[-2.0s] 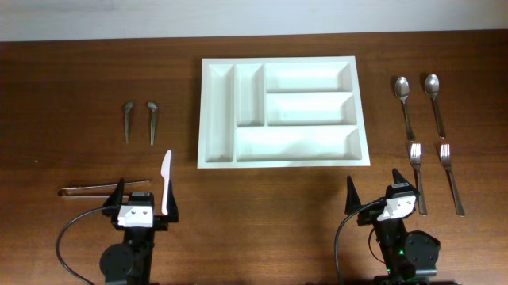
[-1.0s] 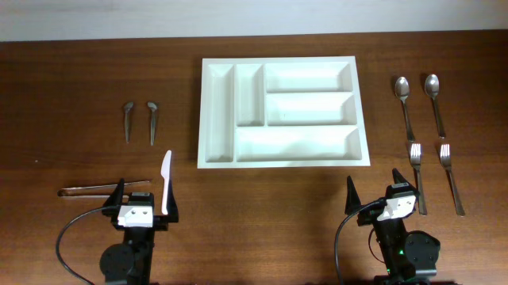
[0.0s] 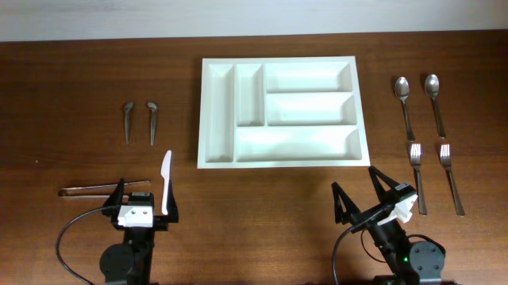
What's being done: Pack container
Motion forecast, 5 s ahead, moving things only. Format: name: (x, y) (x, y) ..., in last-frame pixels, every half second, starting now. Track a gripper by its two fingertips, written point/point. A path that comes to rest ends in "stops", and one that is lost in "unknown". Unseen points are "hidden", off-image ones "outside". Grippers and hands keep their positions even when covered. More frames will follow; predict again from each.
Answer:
robot's right gripper: (335, 183)/(369, 168) (373, 179)/(422, 170) (397, 135)/(450, 121) (426, 133)/(474, 127) (446, 135)/(490, 139) (426, 151)/(465, 155) (420, 154)/(457, 155) (394, 178)/(428, 176) (398, 176)/(432, 176) (404, 175)/(427, 175) (412, 175)/(419, 175)

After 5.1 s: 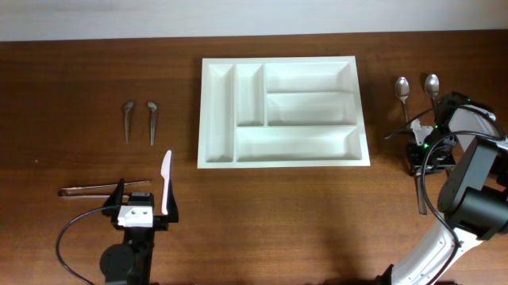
metal fork: (418, 178) (417, 178) (437, 123) (389, 64) (332, 56) (312, 67) (309, 67) (307, 77) (306, 88) stops
robot's right gripper: (413, 175)/(418, 175) (415, 175)/(415, 175) (436, 114)/(436, 114) (383, 48)/(383, 49) (337, 46)/(337, 47) (319, 63)/(319, 63) (314, 65)/(314, 65) (310, 73)/(310, 74) (308, 59)/(310, 72) (356, 37)/(374, 58) (428, 77)/(471, 85)

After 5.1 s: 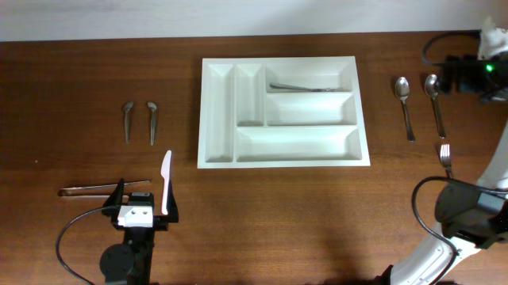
metal fork: (451, 178) (451, 178) (451, 178) (451, 178) (451, 178) (451, 178) (451, 178) (451, 178) (451, 178) (451, 174) (444, 138)
robot's right gripper: (439, 89)/(483, 96) (441, 137)/(482, 139) (434, 168)/(473, 166) (433, 168)/(468, 168) (430, 170)/(464, 169) (437, 176)/(470, 178) (437, 177)/(468, 180) (436, 178)/(468, 180) (446, 179)/(458, 180) (452, 178)/(452, 178) (456, 137)/(456, 137)

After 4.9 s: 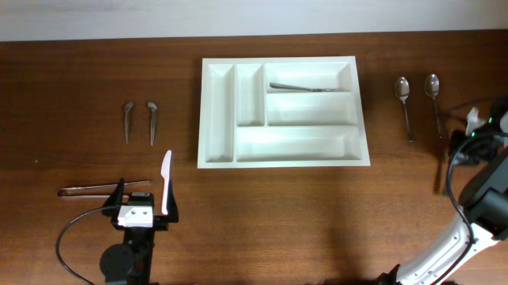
metal fork: (451, 161) (424, 75) (377, 68) (329, 65) (313, 70) (308, 76) stops
robot's right gripper: (452, 161)/(453, 161) (425, 68)/(425, 68) (354, 41)/(354, 41) (319, 59)/(319, 59) (317, 65)/(317, 66) (314, 67)/(315, 72) (315, 40)/(325, 66) (381, 68)/(408, 84) (402, 98)/(437, 97) (397, 108)/(430, 105) (394, 114)/(426, 111)

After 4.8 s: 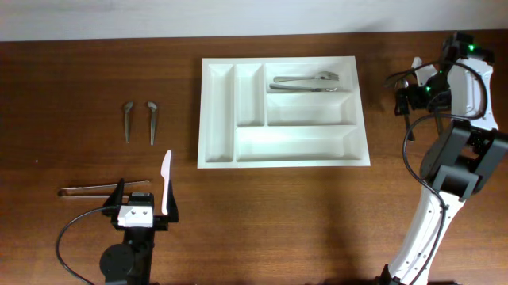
large metal spoon: (406, 107) (406, 107) (406, 107) (406, 107) (403, 107) (401, 106) (400, 98) (415, 62) (374, 52) (336, 63) (314, 91)
robot's right gripper: (396, 113)/(428, 110) (396, 115)/(428, 111) (392, 113)/(424, 110) (400, 109)/(416, 108) (406, 109)/(410, 108) (398, 104)/(399, 104) (397, 100)/(397, 100) (418, 51)/(418, 51) (364, 33)/(364, 33) (340, 64)/(340, 64) (315, 91)/(315, 91)

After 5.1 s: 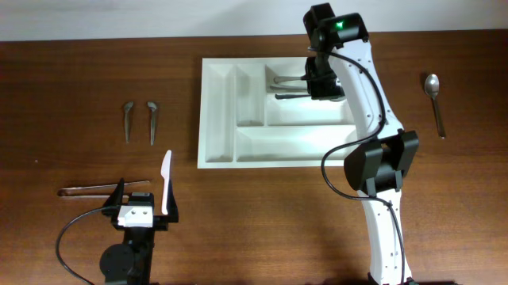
large metal spoon: (310, 97) (308, 105) (309, 117) stops
robot's right gripper: (315, 95)/(315, 95) (313, 104)/(313, 105) (320, 89)/(328, 111) (363, 47)/(389, 73) (431, 50)/(473, 53) (433, 88)/(471, 84) (424, 99)/(457, 97) (418, 109)/(450, 109) (417, 111)/(448, 110) (417, 108)/(449, 108) (428, 104)/(439, 105)

